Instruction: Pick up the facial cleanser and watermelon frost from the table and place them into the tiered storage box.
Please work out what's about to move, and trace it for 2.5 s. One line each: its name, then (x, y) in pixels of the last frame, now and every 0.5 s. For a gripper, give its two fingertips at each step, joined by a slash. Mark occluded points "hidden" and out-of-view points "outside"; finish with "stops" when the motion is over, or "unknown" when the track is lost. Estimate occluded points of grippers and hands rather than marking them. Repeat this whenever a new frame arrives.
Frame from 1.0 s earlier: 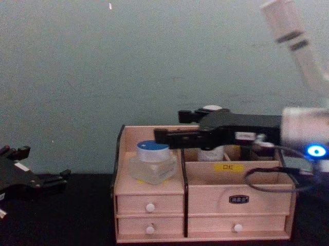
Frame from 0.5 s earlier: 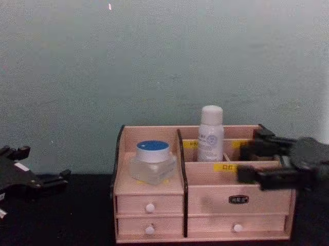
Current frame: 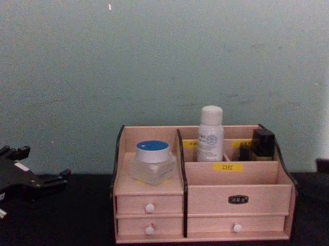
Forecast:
robot's right gripper: (321, 164)/outside outside (325, 191)/outside stops

